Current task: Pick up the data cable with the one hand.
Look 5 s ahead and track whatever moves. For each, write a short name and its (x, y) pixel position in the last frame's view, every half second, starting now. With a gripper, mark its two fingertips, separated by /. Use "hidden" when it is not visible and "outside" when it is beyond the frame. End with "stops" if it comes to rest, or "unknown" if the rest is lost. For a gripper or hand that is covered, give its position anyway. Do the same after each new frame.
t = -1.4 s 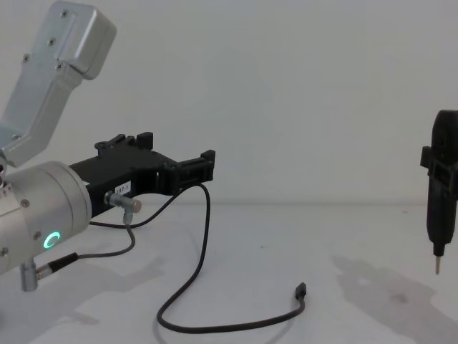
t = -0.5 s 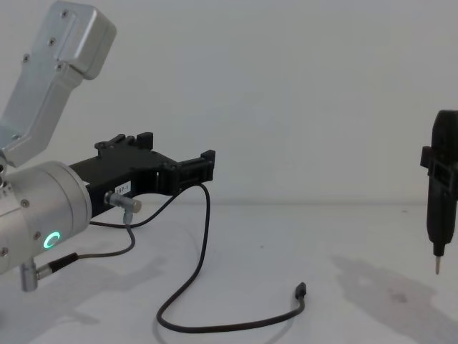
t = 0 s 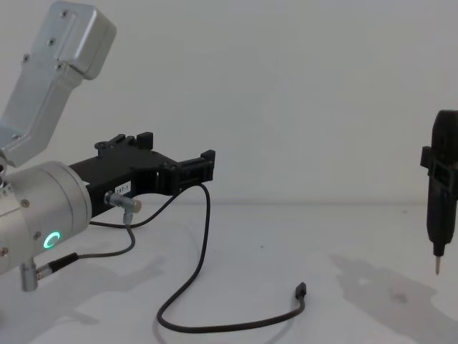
left gripper: (147, 136)/(210, 154) (166, 145)/(222, 173) (184, 154)/(234, 191) (201, 167)/(243, 217) (212, 200)/(240, 265) (221, 230)/(245, 301) (232, 260)/(258, 325) (243, 284)/(271, 343) (250, 288)/(279, 343) (256, 296)/(284, 343) (262, 306)/(279, 332)

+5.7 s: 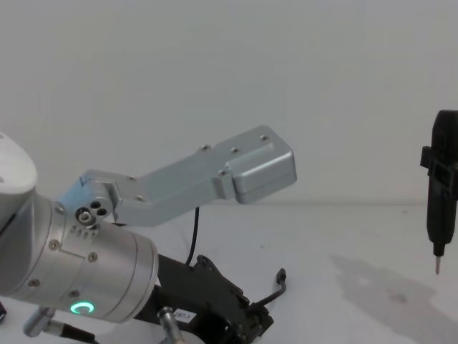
black data cable: (186, 262) (190, 252) (193, 235) (197, 218) (201, 204) (203, 201) stops
black tester screwdriver: (442, 183) (448, 156) (440, 119) (431, 81) (425, 46) (426, 21) (420, 24) (416, 28) (419, 24) (414, 21) (408, 23)
left gripper: (266, 312)/(271, 320) (267, 290)/(272, 298) (278, 257)/(282, 266) (289, 223)/(292, 234) (299, 196)/(301, 208) (303, 191)/(306, 204) (305, 189)/(308, 202) stops
right gripper: (424, 157)/(439, 155) (432, 129)/(447, 128) (426, 87)/(441, 87) (420, 46)/(435, 47) (415, 12)/(430, 14) outside outside outside outside outside outside

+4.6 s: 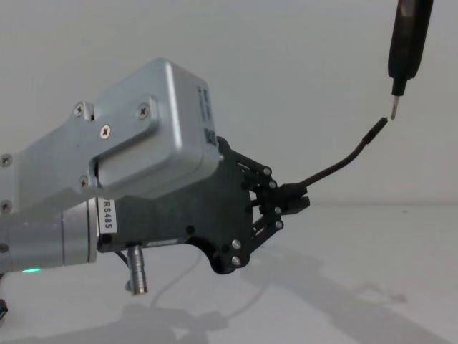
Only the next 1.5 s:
black tester screwdriver: (413, 21) (407, 23) (401, 25) (398, 27)

